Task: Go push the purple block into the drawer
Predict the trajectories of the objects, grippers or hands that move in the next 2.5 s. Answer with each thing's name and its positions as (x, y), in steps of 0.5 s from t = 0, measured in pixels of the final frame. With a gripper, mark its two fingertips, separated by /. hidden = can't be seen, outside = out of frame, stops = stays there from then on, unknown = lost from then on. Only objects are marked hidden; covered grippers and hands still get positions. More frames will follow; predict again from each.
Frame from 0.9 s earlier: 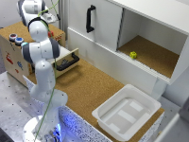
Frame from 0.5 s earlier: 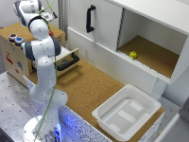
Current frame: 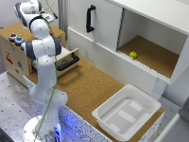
gripper: (37, 29)/(36, 29) (39, 32)/(39, 32) (43, 33)/(43, 33) (46, 34)/(46, 34) (48, 35)/(48, 35) (51, 32)/(46, 33)

